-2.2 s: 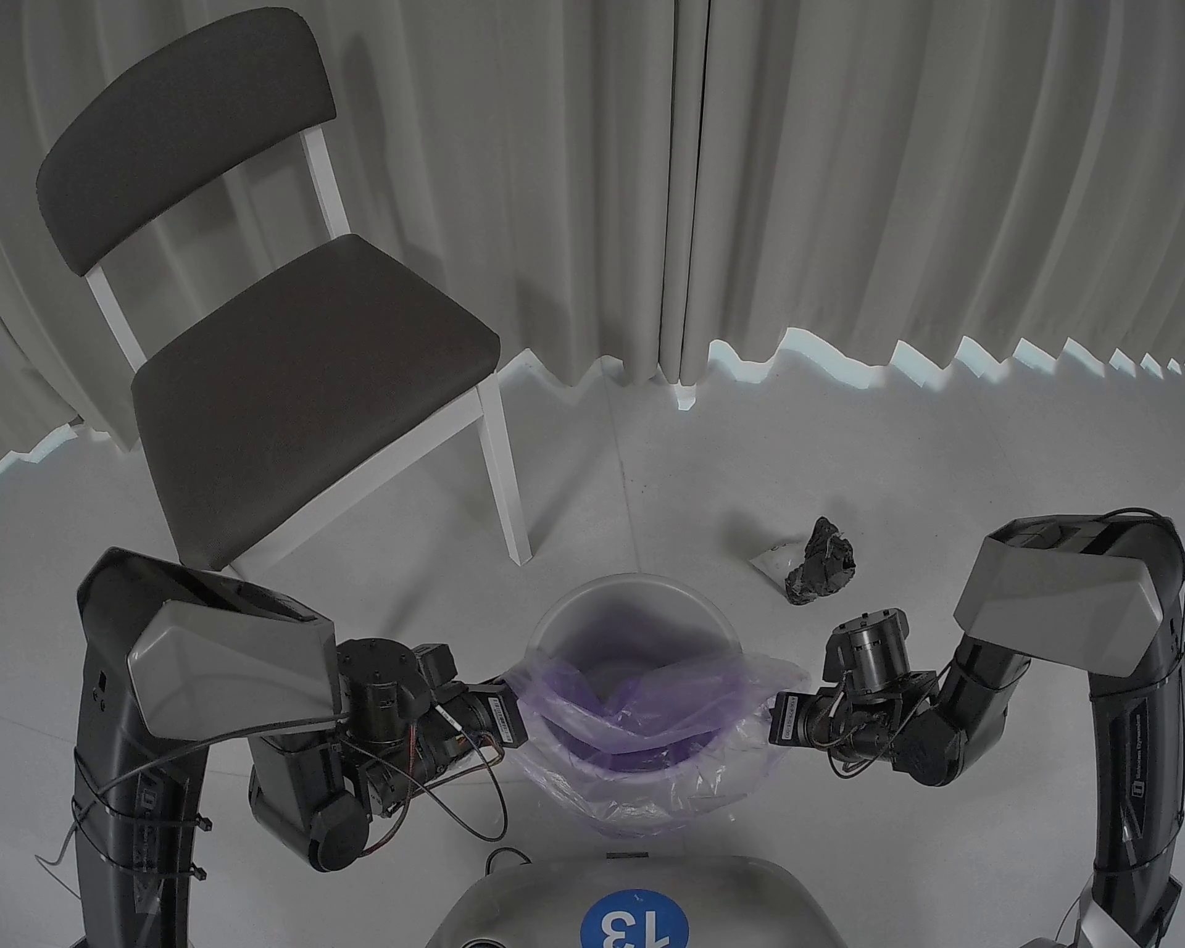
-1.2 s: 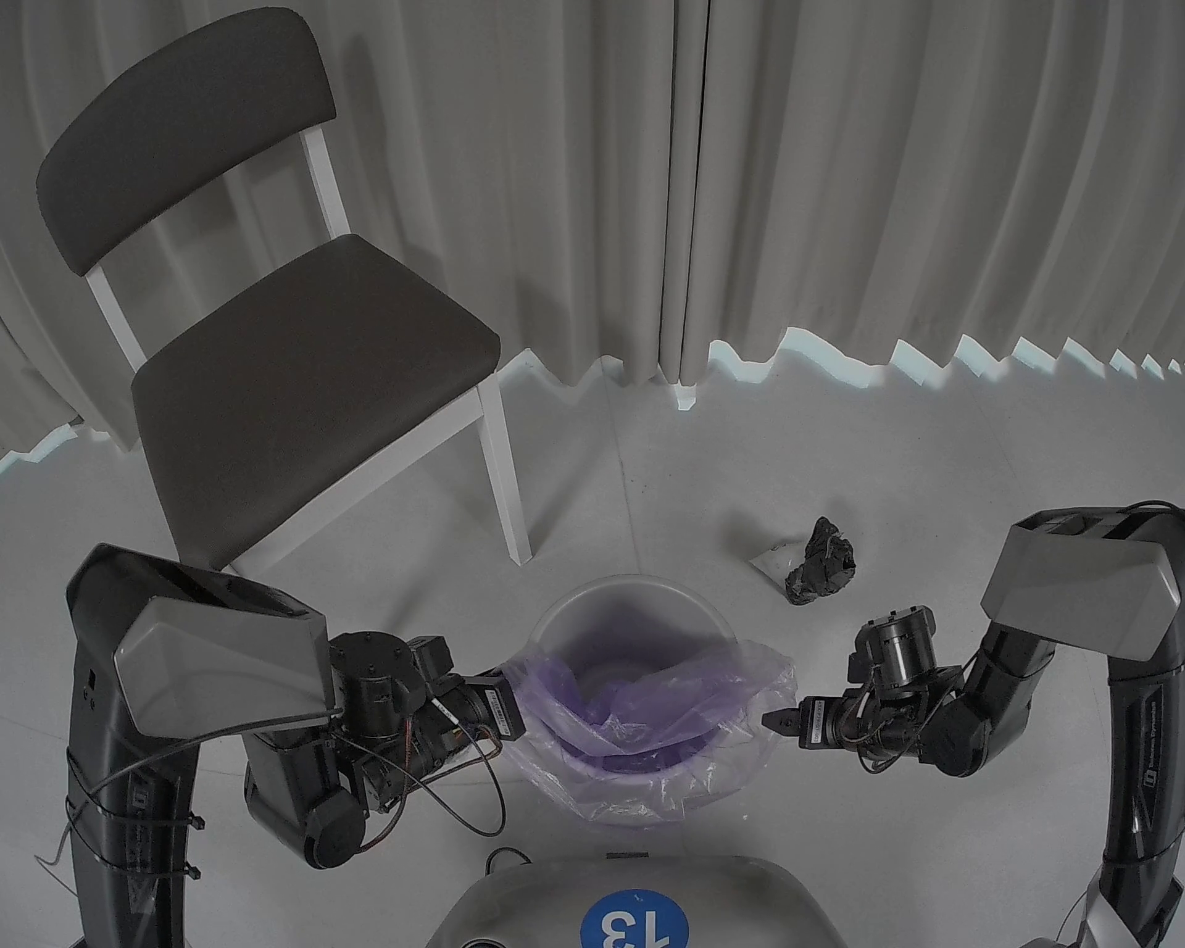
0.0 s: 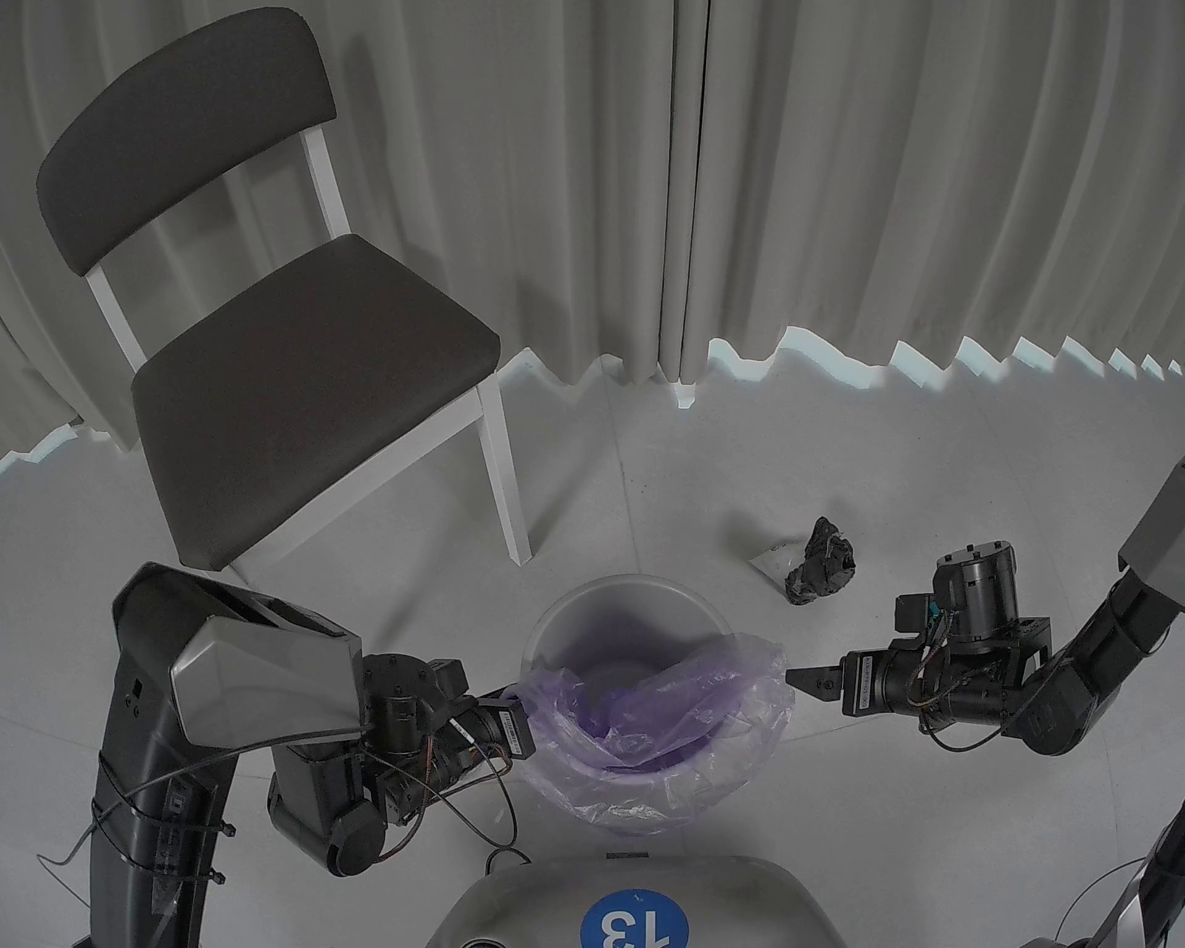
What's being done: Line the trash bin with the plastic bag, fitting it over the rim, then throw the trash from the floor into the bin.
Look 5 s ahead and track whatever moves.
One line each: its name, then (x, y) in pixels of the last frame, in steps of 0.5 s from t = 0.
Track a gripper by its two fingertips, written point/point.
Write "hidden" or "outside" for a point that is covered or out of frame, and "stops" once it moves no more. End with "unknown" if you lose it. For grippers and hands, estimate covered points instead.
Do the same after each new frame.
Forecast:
robot's left gripper: (522, 691)/(545, 692) (464, 668)/(539, 675) (426, 684)/(501, 709) (451, 725)/(525, 756) (459, 728)/(534, 758) (459, 725)/(535, 756) (455, 719)/(527, 749) (443, 688)/(518, 724) (429, 643)/(507, 682) (406, 591)/(489, 634) (402, 581)/(485, 624)
robot's right gripper: (791, 678)/(865, 673) (793, 677)/(868, 672) (792, 678)/(867, 673) (790, 682)/(865, 677) (783, 689)/(858, 682) (783, 688)/(859, 681) (787, 684)/(862, 677) (800, 671)/(875, 661) (823, 687)/(903, 661) (779, 640)/(862, 577) (700, 701)/(763, 609)

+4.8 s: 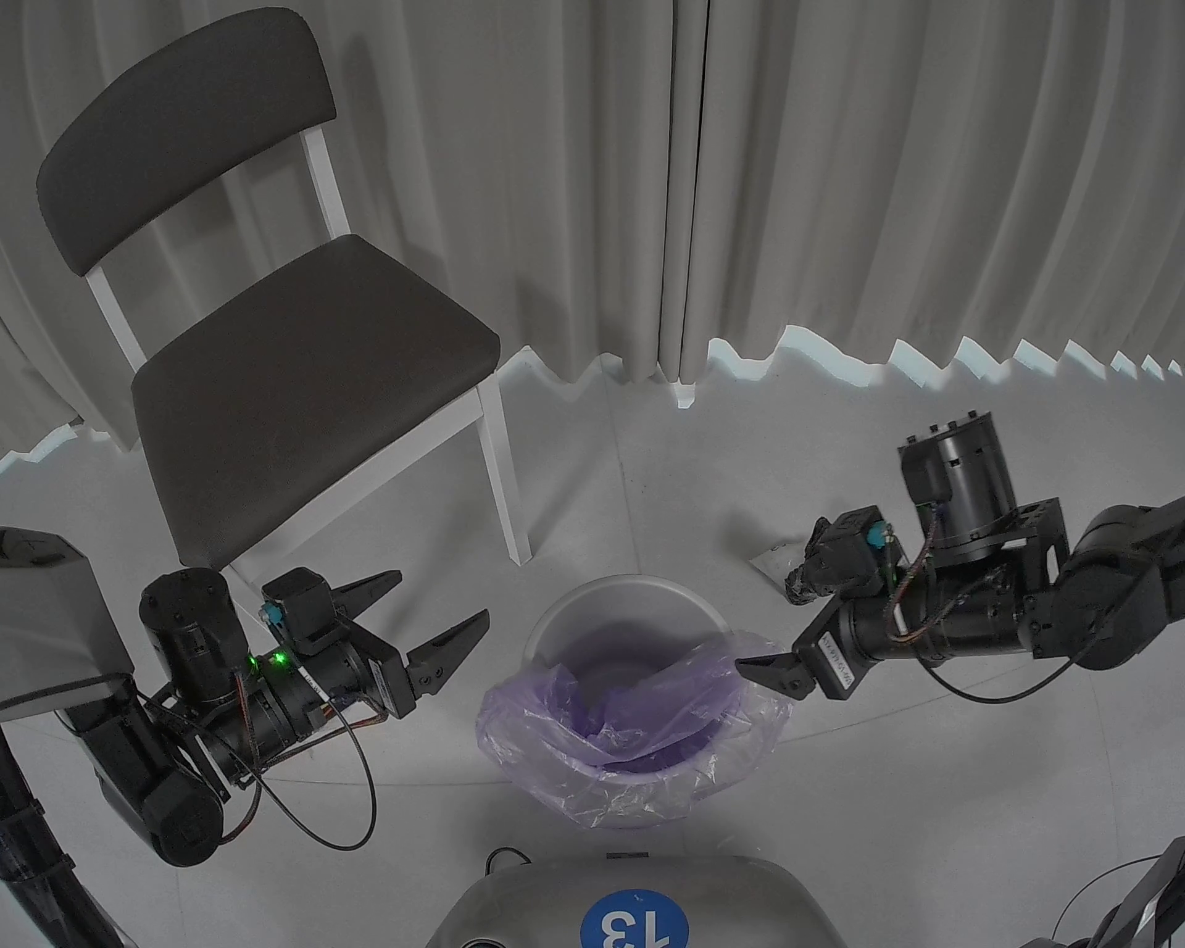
crumpled black and white trash: (809, 563) (809, 563) (809, 563) (809, 563) (809, 563) (809, 563) (809, 563) hidden hidden hidden (815, 604)
robot's left gripper: (403, 582)/(486, 625) (397, 580)/(480, 622) (389, 577)/(471, 617) (391, 577)/(473, 618) (393, 574)/(475, 616) (401, 579)/(481, 620) (401, 550)/(478, 584) (401, 548)/(477, 581) (405, 558)/(481, 592) (405, 563)/(481, 597) (409, 568)/(485, 601)
robot's right gripper: (736, 671)/(810, 589) (678, 740)/(728, 645) (651, 771)/(693, 682) (646, 796)/(683, 708) (641, 793)/(669, 724) (656, 744)/(658, 740) (664, 694)/(666, 690) (664, 649)/(667, 646) (650, 601)/(653, 597) (639, 562)/(642, 559) (609, 586)/(676, 529)

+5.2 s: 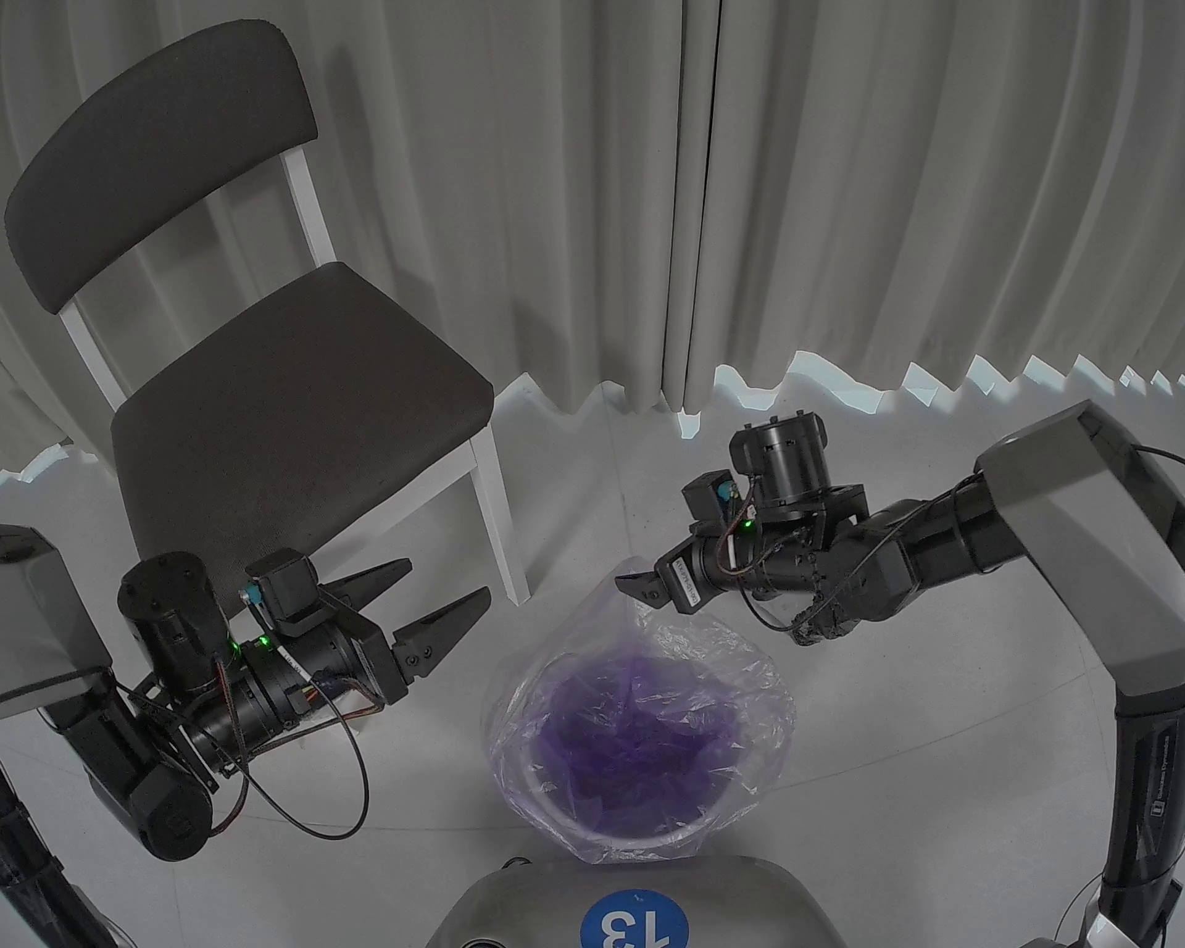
purple plastic bag: (641, 726) (641, 726) (641, 726) (640, 726) (638, 727) (636, 729) (632, 735) (625, 745) (624, 746) (624, 738) (622, 698)
crumpled black and white trash: (815, 604) (815, 604) (815, 604) (815, 604) hidden hidden hidden hidden hidden (814, 597) (809, 568)
robot's left gripper: (412, 572)/(488, 606) (471, 563)/(557, 593) (512, 559)/(601, 601) (542, 562)/(625, 605) (506, 594)/(578, 640) (500, 579)/(570, 619) (487, 610)/(554, 646) (474, 635)/(540, 665) (469, 632)/(536, 656) (452, 611)/(523, 632) (436, 593)/(510, 616)
robot's right gripper: (624, 582)/(696, 536) (739, 544)/(814, 516) (813, 590)/(886, 543) (735, 618)/(804, 574) (711, 642)/(776, 602) (714, 634)/(777, 599) (711, 651)/(772, 618) (707, 674)/(767, 642) (720, 665)/(781, 635) (761, 646)/(824, 618) (777, 634)/(841, 605)

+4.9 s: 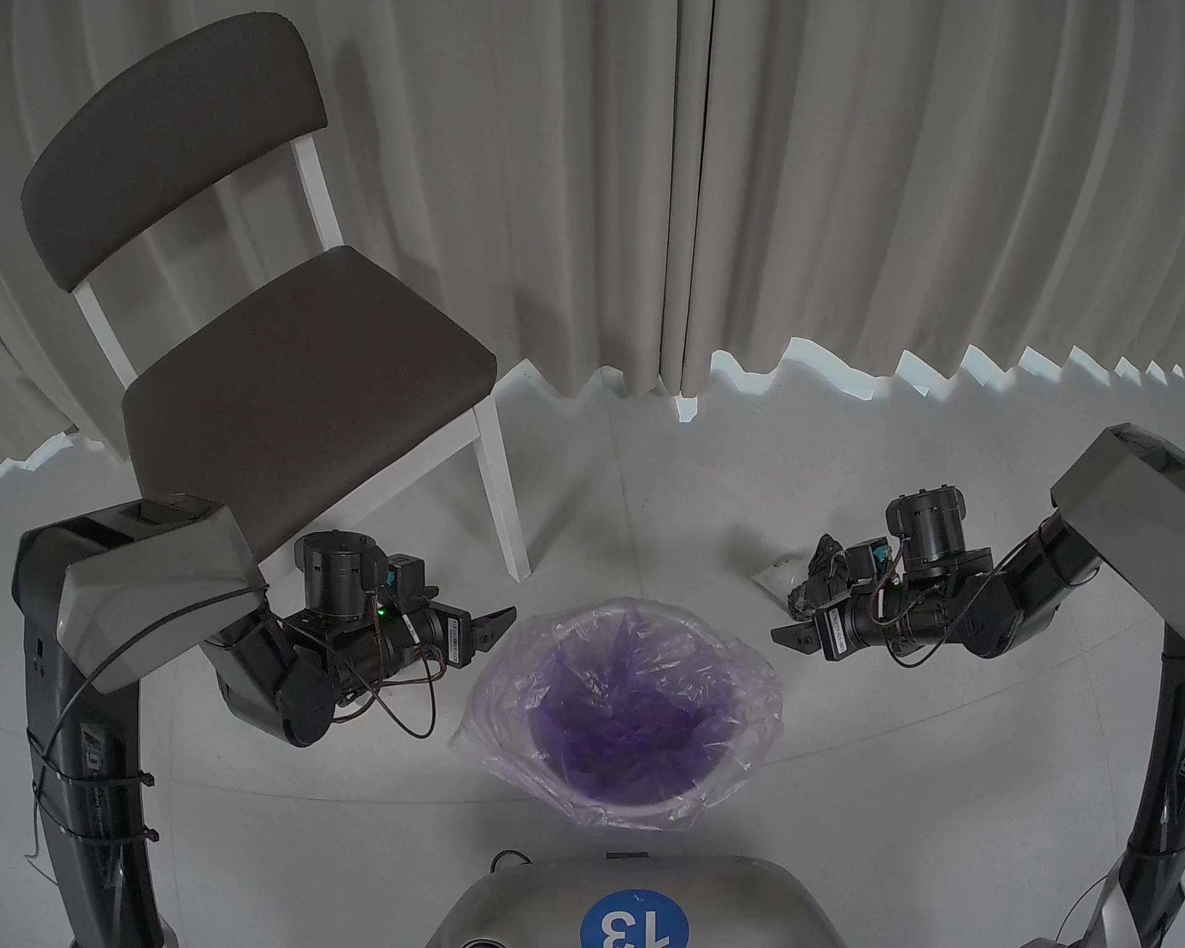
purple plastic bag: (622, 713) (622, 673) (623, 668) (626, 671) (634, 672) stops
crumpled black and white trash: (811, 580) (806, 551) (805, 546) (805, 546) (805, 546) (805, 546) (805, 549) (805, 551) stops
robot's left gripper: (439, 595)/(512, 618) (451, 601)/(527, 628) (416, 647)/(489, 678) (434, 658)/(504, 686) (463, 668)/(530, 696) (465, 665)/(533, 690) (465, 659)/(534, 684) (467, 660)/(535, 686) (468, 655)/(536, 679) (447, 666)/(515, 689) (456, 658)/(523, 685)
robot's right gripper: (775, 637)/(840, 609) (777, 632)/(841, 603) (776, 644)/(841, 614) (771, 663)/(833, 633) (770, 667)/(831, 639) (752, 649)/(813, 624) (735, 644)/(794, 622) (725, 645)/(782, 625) (737, 658)/(792, 639) (768, 646)/(824, 629) (774, 638)/(830, 621)

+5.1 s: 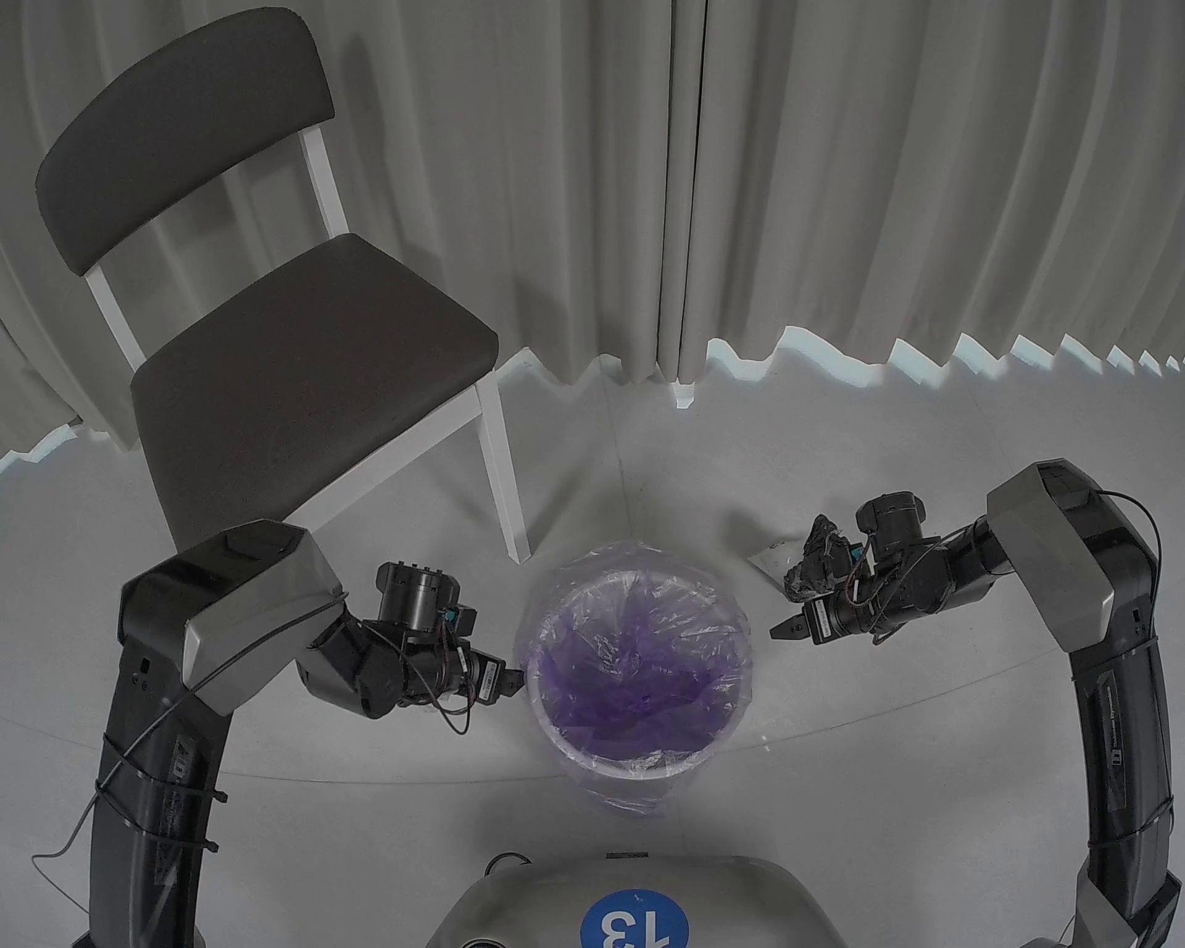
purple plastic bag: (637, 674) (639, 674) (638, 675) (637, 675) (637, 682) (637, 697) (637, 712) (638, 719) stops
crumpled black and white trash: (807, 561) (807, 561) (807, 561) (807, 561) (808, 566) (811, 579) (814, 592) stops
robot's left gripper: (463, 648)/(530, 676) (467, 642)/(533, 670) (443, 643)/(511, 666) (423, 625)/(494, 642) (428, 588)/(506, 604) (424, 584)/(510, 612) (418, 562)/(508, 592) (393, 566)/(485, 577) (398, 571)/(493, 581) (386, 580)/(483, 589) (382, 580)/(479, 590)
robot's right gripper: (773, 637)/(829, 621) (761, 658)/(816, 639) (770, 654)/(825, 637) (811, 607)/(867, 601) (853, 604)/(909, 601) (881, 600)/(939, 596) (880, 563)/(936, 559) (862, 567)/(916, 567) (845, 566)/(899, 567) (804, 587)/(859, 592) (801, 609)/(857, 614)

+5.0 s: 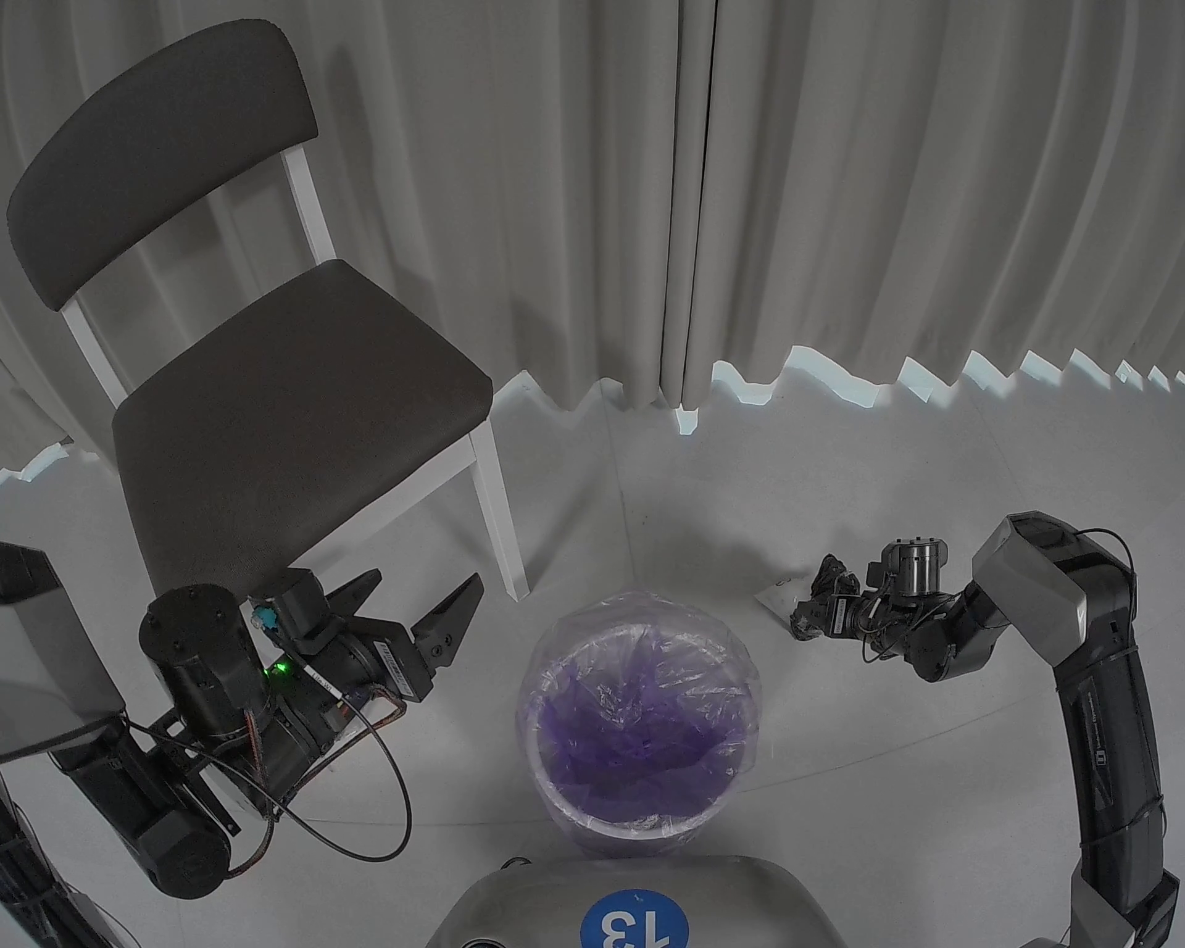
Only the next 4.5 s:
purple plastic bag: (639, 724) (637, 722) (637, 720) (637, 718) (637, 717) (637, 715) (637, 699) (636, 686) stops
crumpled black and white trash: (815, 600) (815, 598) (811, 598) (815, 598) (841, 589) (863, 522) (863, 505) (859, 488) (813, 513) (742, 571)
robot's left gripper: (382, 580)/(479, 590) (383, 580)/(480, 591) (382, 582)/(480, 593) (384, 599)/(483, 612) (380, 599)/(480, 613) (385, 601)/(486, 617) (395, 619)/(499, 645) (394, 630)/(497, 658) (392, 644)/(495, 673) (417, 668)/(521, 702)
robot's right gripper: (801, 609)/(857, 614) (809, 609)/(850, 612) (829, 614)/(832, 614) (833, 608)/(836, 608) (848, 573)/(850, 573) (876, 501)/(879, 501) (880, 473)/(883, 473) (877, 461)/(880, 461) (831, 480)/(834, 480) (748, 563)/(752, 561)

